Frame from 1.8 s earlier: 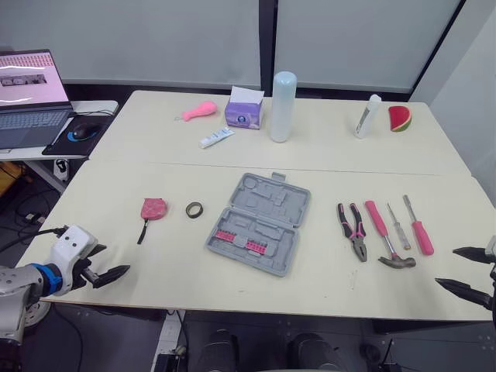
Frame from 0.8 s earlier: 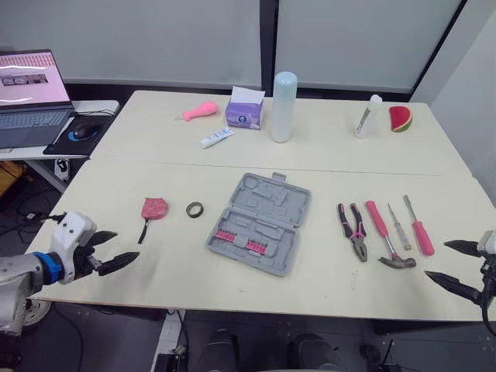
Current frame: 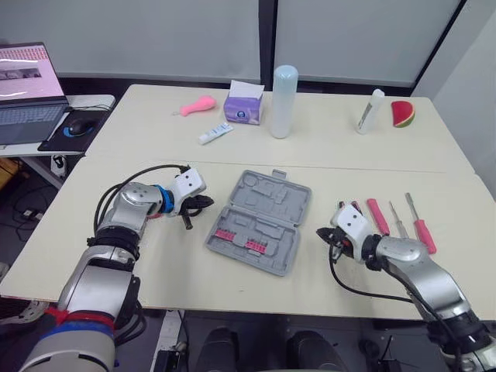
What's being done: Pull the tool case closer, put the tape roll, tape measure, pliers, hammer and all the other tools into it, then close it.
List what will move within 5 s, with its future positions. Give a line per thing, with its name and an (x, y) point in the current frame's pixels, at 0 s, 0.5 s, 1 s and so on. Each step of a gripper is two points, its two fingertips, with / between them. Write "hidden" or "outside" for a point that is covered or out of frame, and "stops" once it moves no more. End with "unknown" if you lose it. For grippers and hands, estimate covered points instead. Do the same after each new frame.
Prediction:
grey tool case: (259, 224) (261, 223) (264, 224) (272, 237) (278, 251) (279, 263) (279, 266) stops
left gripper: (213, 200)/(214, 202) (223, 202)/(225, 204) (232, 207)/(234, 209) (236, 225)/(237, 228) (238, 243)/(240, 245) (239, 253)/(240, 256) (240, 255)/(241, 257) (238, 255)/(238, 257) (224, 248)/(225, 250) (184, 246)/(192, 250) (105, 253)/(129, 260)
right gripper: (317, 230)/(316, 232) (307, 226)/(306, 228) (300, 225)/(299, 227) (308, 234)/(307, 236) (314, 245)/(313, 246) (316, 254)/(315, 256) (317, 259)/(316, 260) (321, 260)/(320, 262) (340, 253)/(339, 255) (379, 251)/(376, 254) (447, 257)/(439, 262)

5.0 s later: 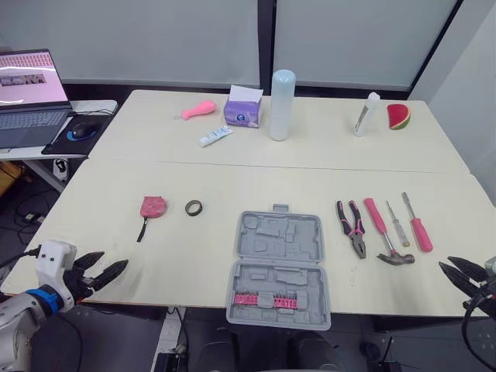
black tape roll: (194, 209) (194, 209) (194, 209) (194, 209) (194, 209) (194, 209) (196, 210) (225, 211) (244, 213) (257, 215) (255, 218)
left gripper: (105, 253)/(129, 260) (98, 256)/(127, 264) (122, 231)/(146, 248) (169, 204)/(181, 228) (190, 204)/(198, 222) (198, 206)/(206, 222) (202, 211)/(204, 217) (229, 212)/(230, 216) (248, 214)/(248, 218) (263, 216)/(263, 220) (261, 219)/(261, 222)
right gripper: (447, 257)/(439, 262) (454, 261)/(422, 282) (399, 239)/(376, 268) (332, 224)/(319, 263) (314, 222)/(301, 261) (306, 222)/(293, 261) (305, 224)/(292, 263) (314, 221)/(298, 257) (315, 224)/(299, 259) (313, 228)/(298, 263) (313, 229)/(297, 264)

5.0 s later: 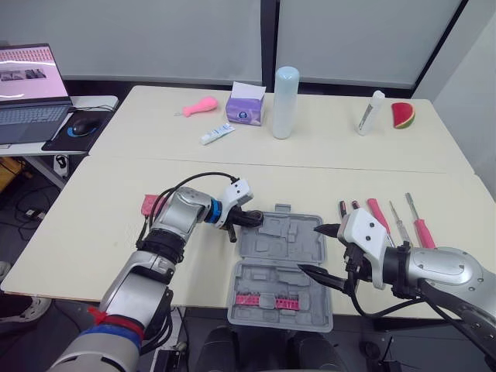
left gripper: (261, 219)/(261, 222) (260, 219)/(260, 222) (260, 219)/(260, 222) (257, 215)/(259, 223) (255, 207)/(259, 219) (258, 208)/(260, 217) (261, 216)/(264, 222) (250, 202)/(253, 209) (202, 209)/(213, 214) (135, 237)/(159, 239) (86, 256)/(120, 256)
right gripper: (313, 229)/(297, 264) (313, 229)/(298, 264) (314, 230)/(298, 266) (314, 229)/(298, 265) (315, 229)/(299, 265) (315, 229)/(299, 265) (315, 229)/(299, 265) (317, 223)/(300, 258) (351, 232)/(328, 260) (405, 253)/(376, 272) (437, 266)/(404, 280)

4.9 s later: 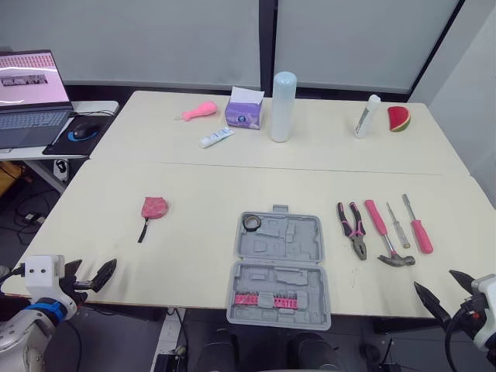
pink tape measure: (153, 208) (153, 208) (153, 208) (157, 206) (152, 220) (156, 247) (160, 266) (159, 271) stops
left gripper: (82, 260)/(116, 259) (101, 243)/(133, 243) (120, 226)/(149, 227) (142, 215)/(154, 216) (148, 231)/(151, 233) (155, 260)/(157, 264) (156, 281)/(158, 284) (144, 291)/(151, 300) (140, 272)/(146, 296) (147, 252)/(151, 286) (159, 257)/(162, 287)
right gripper: (449, 270)/(414, 281) (388, 250)/(363, 273) (327, 230)/(312, 265) (303, 222)/(292, 261) (302, 223)/(291, 264) (301, 225)/(292, 268) (299, 228)/(291, 271) (298, 229)/(290, 273) (288, 239)/(284, 287) (275, 248)/(276, 301) (271, 248)/(272, 300)

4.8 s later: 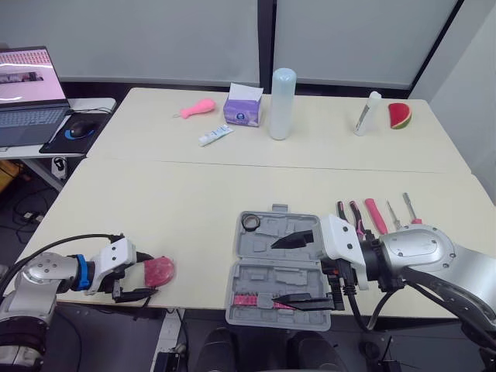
pink tape measure: (159, 272) (162, 268) (192, 260) (236, 252) (241, 252) (247, 252) (265, 258) (333, 282) (370, 294) (359, 291) (356, 289)
left gripper: (155, 258)/(159, 291) (164, 255)/(167, 282) (197, 245)/(196, 275) (244, 236)/(236, 270) (250, 235)/(242, 270) (255, 235)/(249, 271) (259, 238)/(252, 276) (257, 245)/(247, 289) (258, 250)/(246, 299) (264, 252)/(254, 303) (268, 253)/(258, 304)
right gripper: (270, 247)/(271, 299) (273, 249)/(274, 301) (298, 246)/(291, 291) (281, 262)/(263, 271) (269, 258)/(259, 265) (258, 254)/(256, 259) (265, 257)/(269, 261) (334, 282)/(337, 285) (370, 294)/(373, 298) (358, 290)/(361, 294) (360, 288)/(363, 291)

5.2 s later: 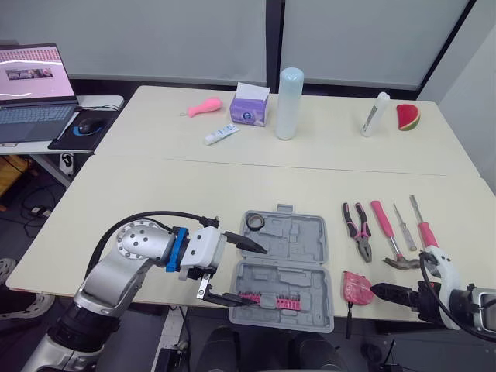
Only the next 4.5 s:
pink tape measure: (358, 290) (359, 290) (360, 290) (360, 289) (360, 288) (348, 256) (326, 232) (315, 228) (309, 228) (305, 226)
left gripper: (267, 252)/(258, 303) (271, 255)/(261, 306) (274, 256)/(263, 307) (277, 257)/(264, 308) (279, 258)/(266, 308) (265, 231)/(262, 277) (252, 216)/(255, 258) stops
right gripper: (370, 288)/(374, 291) (378, 275)/(371, 306) (373, 273)/(366, 307) (365, 273)/(359, 304) (357, 274)/(353, 301) (346, 242)/(343, 270) (325, 220)/(324, 244) (315, 218)/(316, 239) (310, 217)/(310, 238) (307, 213)/(309, 236)

